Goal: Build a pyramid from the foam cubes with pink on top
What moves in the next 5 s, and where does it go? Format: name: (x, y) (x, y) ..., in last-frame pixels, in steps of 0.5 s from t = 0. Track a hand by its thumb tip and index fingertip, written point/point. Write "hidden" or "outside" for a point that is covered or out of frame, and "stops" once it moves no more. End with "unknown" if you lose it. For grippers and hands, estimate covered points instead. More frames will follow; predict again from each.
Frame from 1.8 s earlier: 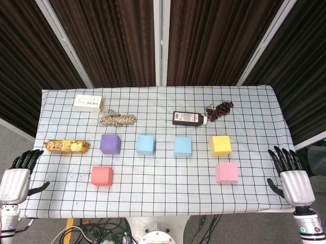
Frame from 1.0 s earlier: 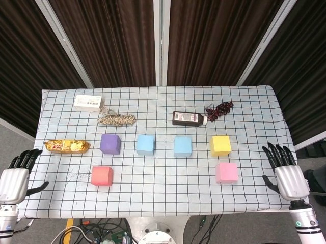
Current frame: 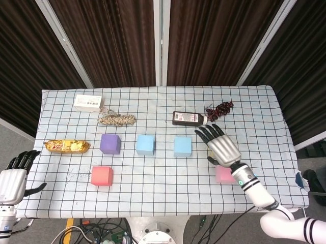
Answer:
light blue foam cube: (182, 147) (182, 147) (182, 147) (182, 147) (176, 145) (167, 145) (163, 145) stops
left robot hand: (46, 184)/(40, 151) (44, 184)/(38, 152) (41, 186)/(34, 154) (41, 186)/(34, 154) (40, 186)/(33, 154) (38, 187)/(31, 155) (36, 188)/(29, 156) (36, 188)/(29, 157) (35, 188)/(27, 156) stops
right robot hand: (208, 158)/(195, 131) (192, 157)/(178, 132) (190, 159)/(176, 133) (186, 157)/(174, 131) (180, 154)/(167, 128) (171, 154)/(157, 128) (167, 154)/(153, 129) (165, 154)/(151, 129) stops

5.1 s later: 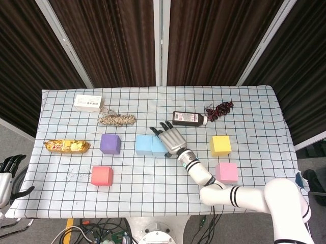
left robot hand: (34, 187)/(26, 156) (34, 188)/(26, 156) (34, 188)/(25, 156) (33, 188)/(25, 156) (33, 188)/(25, 156) (33, 187)/(24, 156) (37, 184)/(29, 151) (64, 170)/(58, 138) (101, 162)/(102, 131) (109, 159)/(112, 130) (110, 156)/(115, 128)
right robot hand: (165, 155)/(150, 128) (165, 154)/(150, 127) (165, 154)/(150, 127) (164, 154)/(149, 127) (164, 154)/(149, 126) (166, 154)/(151, 126) (188, 152)/(175, 121) (238, 163)/(235, 126) (254, 169)/(257, 131) (255, 167)/(259, 129) (255, 165)/(259, 127)

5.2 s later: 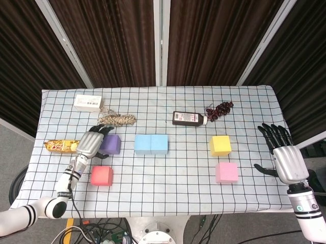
purple foam cube: (110, 144) (112, 143) (118, 143) (124, 144) stops
left robot hand: (108, 156)/(114, 128) (112, 152)/(117, 126) (119, 151)/(123, 126) (125, 152)/(130, 127) (127, 152)/(131, 128) (127, 152)/(132, 128) (128, 151)/(132, 127) (128, 151)/(132, 127) (128, 151)/(132, 127) (127, 153)/(133, 128) (123, 155)/(129, 128)

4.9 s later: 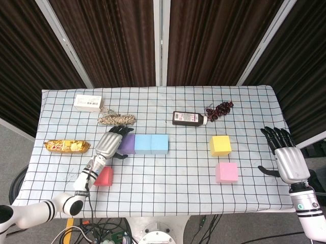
yellow foam cube: (220, 145) (220, 145) (220, 145) (220, 145) (220, 145) (220, 145) (221, 144) (211, 136) (184, 134) (160, 138) (154, 138)
left robot hand: (127, 156)/(133, 129) (107, 152)/(110, 122) (75, 166)/(72, 134) (64, 175)/(57, 143) (63, 179)/(57, 146) (64, 178)/(58, 146) (63, 178)/(57, 146) (62, 179)/(56, 147) (61, 180)/(54, 148) (58, 181)/(51, 149) (57, 181)/(50, 150)
right robot hand: (259, 167)/(261, 129) (256, 166)/(257, 129) (247, 161)/(244, 125) (235, 156)/(226, 124) (228, 157)/(218, 126) (225, 157)/(216, 127) (224, 152)/(216, 123) (216, 145)/(208, 114) (191, 143)/(179, 110) (165, 146)/(152, 115) (158, 146)/(145, 115)

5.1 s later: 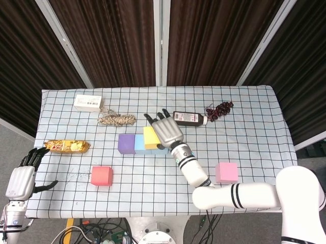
left robot hand: (57, 181)/(49, 150) (57, 182)/(49, 151) (55, 183)/(48, 152) (54, 184)/(46, 152) (54, 184)/(46, 152) (54, 184)/(45, 153) (53, 185)/(45, 154) (53, 185)/(45, 154) (53, 185)/(46, 154) (58, 185)/(51, 154) (80, 187)/(78, 155)
right robot hand: (157, 145)/(145, 115) (157, 147)/(144, 116) (156, 147)/(143, 116) (155, 146)/(143, 116) (155, 145)/(143, 115) (154, 146)/(142, 116) (154, 147)/(142, 117) (154, 147)/(142, 117) (155, 148)/(143, 116) (161, 144)/(149, 109) (200, 135)/(197, 96)

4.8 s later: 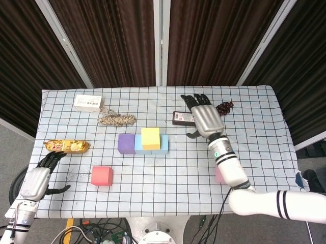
red foam cube: (102, 176) (102, 176) (102, 176) (98, 168) (99, 147) (123, 142) (128, 140) (130, 139) stops
left robot hand: (70, 186)/(66, 154) (95, 187)/(96, 157) (100, 186)/(102, 157) (97, 178)/(97, 151) (98, 157)/(95, 129) (122, 150)/(122, 124) (127, 148)/(128, 123) (129, 147)/(131, 122) (130, 146)/(132, 121) stops
right robot hand: (187, 134)/(181, 96) (219, 136)/(220, 98) (231, 140)/(235, 102) (244, 142)/(251, 105) (251, 145)/(258, 108) (247, 144)/(254, 107) (244, 145)/(250, 108) stops

